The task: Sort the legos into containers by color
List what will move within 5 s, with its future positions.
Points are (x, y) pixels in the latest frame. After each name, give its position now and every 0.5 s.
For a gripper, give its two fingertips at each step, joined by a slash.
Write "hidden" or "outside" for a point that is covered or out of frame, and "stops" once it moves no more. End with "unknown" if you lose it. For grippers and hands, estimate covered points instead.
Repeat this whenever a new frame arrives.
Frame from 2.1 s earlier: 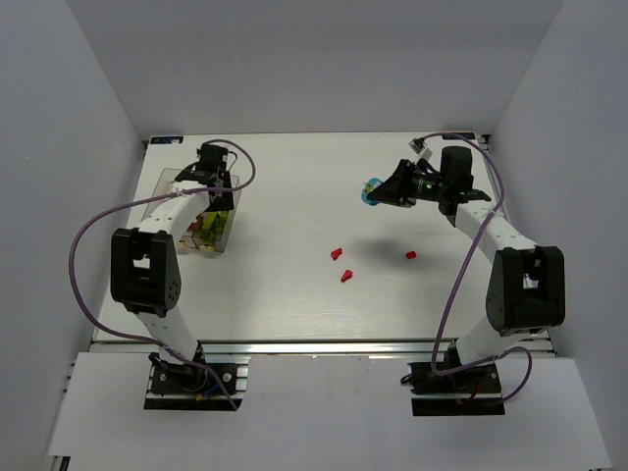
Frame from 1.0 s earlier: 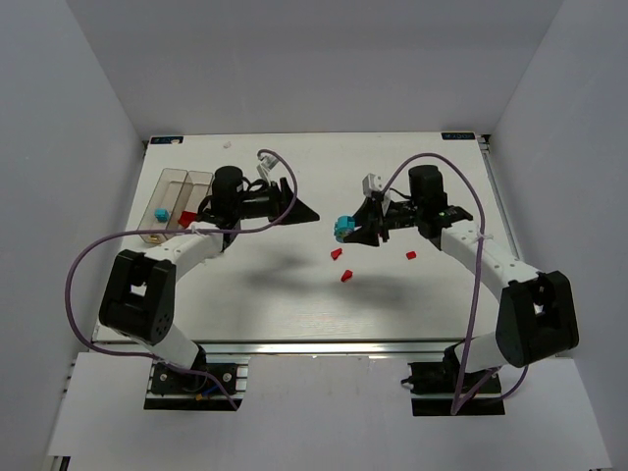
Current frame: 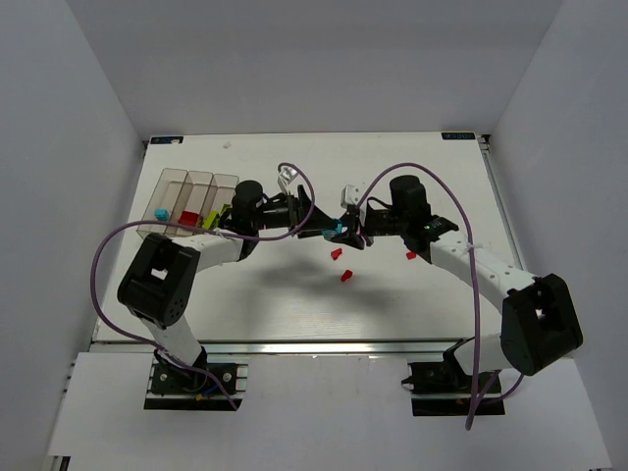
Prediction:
large blue oval lego: (334, 229) (332, 228) (332, 228) (328, 224) (293, 168) hidden hidden (166, 192) (166, 192) (173, 192) hidden
small blue lego brick: (161, 214) (161, 214) (161, 214) (161, 214) (161, 214) hidden (161, 214) (161, 214) (161, 214) (154, 228) hidden
robot's left gripper: (331, 231)/(337, 225) (337, 231)/(340, 224) (338, 232)/(339, 224) (337, 229)/(338, 222) (293, 169)/(307, 162) (184, 186)/(207, 177) (143, 198)/(160, 181) (159, 203)/(172, 185) (157, 202)/(171, 183) (157, 203)/(172, 183) (222, 167)/(223, 167)
robot's right gripper: (330, 238)/(331, 227) (327, 235)/(329, 224) (327, 233)/(329, 222) (326, 240)/(332, 210) (340, 227)/(350, 197) (349, 221)/(362, 193) (348, 221)/(361, 194) (350, 220)/(363, 193) (351, 220)/(364, 193) (352, 220)/(366, 193) (363, 209)/(365, 206)

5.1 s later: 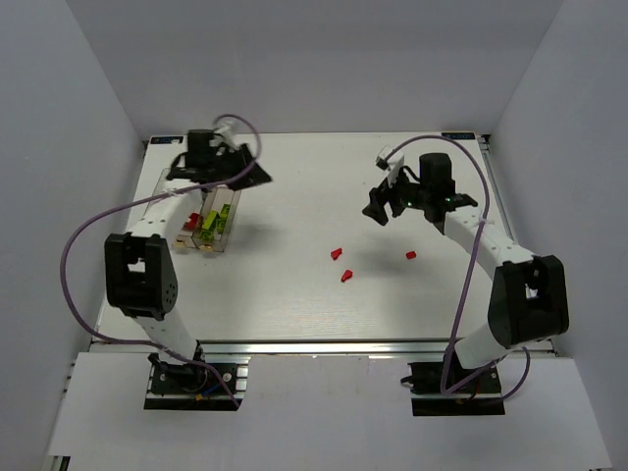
red wedge lego: (337, 254) (337, 254) (337, 254) (333, 254) (327, 254) hidden (193, 200) (190, 210) hidden hidden hidden
red wedge lego: (346, 276) (346, 276) (346, 276) (346, 276) (346, 276) (346, 276) (346, 276) (346, 276) (346, 276) (345, 275) (315, 253)
robot's left gripper: (262, 182)/(271, 179) (327, 229)/(341, 239) (333, 239)/(345, 250) (335, 246)/(340, 252) (313, 240)/(315, 241) (207, 178)/(210, 178) (186, 192)/(189, 191) (199, 190)/(199, 190) (228, 210)/(246, 209) (209, 201)/(231, 200) (190, 197)/(215, 196)
robot's right gripper: (363, 211)/(379, 192) (393, 204)/(413, 194) (404, 205)/(424, 197) (404, 205)/(424, 197) (403, 206)/(422, 198) (401, 208)/(401, 208) (383, 218)/(389, 213) (363, 267)/(360, 244) (350, 285)/(340, 266) (346, 283)/(341, 273) (323, 256)/(321, 251)

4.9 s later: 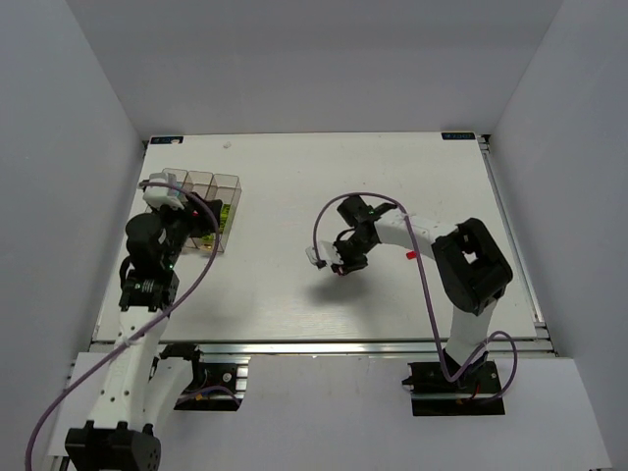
red wedge lego: (342, 272) (249, 209) (207, 199) (184, 203) (182, 211) hidden hidden hidden hidden hidden (182, 237)
robot's left gripper: (196, 201)/(220, 200) (169, 200)/(200, 200) (161, 200)/(193, 199) (160, 200)/(192, 199) (160, 200)/(193, 200) (160, 201)/(192, 200) (159, 201)/(192, 200) (156, 202)/(189, 200) (179, 199)/(181, 200) (256, 197)/(276, 201) (363, 223)/(368, 225)
robot's right gripper: (341, 274)/(339, 270) (250, 212)/(251, 207) (204, 202)/(206, 198) (183, 204)/(185, 201) (185, 214)/(188, 210) (183, 216)/(185, 212) (180, 220)/(183, 217) (177, 225)/(185, 212) (201, 199)/(201, 199) (321, 148)/(339, 133) (431, 190)/(432, 190)

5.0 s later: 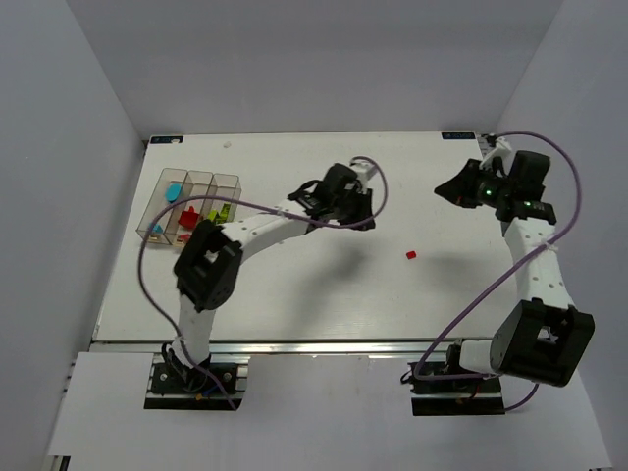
robot's left gripper: (368, 225)/(375, 227) (389, 242)/(404, 256) (402, 247)/(416, 263) (407, 246)/(417, 258) (414, 249)/(416, 251) (409, 248)/(415, 254) (403, 248)/(410, 255) (402, 252)/(402, 252) (318, 216)/(320, 217) (212, 193)/(214, 193) (188, 205)/(190, 205)
robot's right gripper: (436, 189)/(438, 190) (466, 186)/(472, 189) (469, 186)/(475, 188) (471, 187)/(476, 189) (474, 186)/(479, 188) (474, 187)/(479, 189) (474, 188)/(479, 190) (475, 187)/(480, 189) (472, 190)/(477, 192) (455, 192)/(461, 192) (450, 192)/(456, 192)

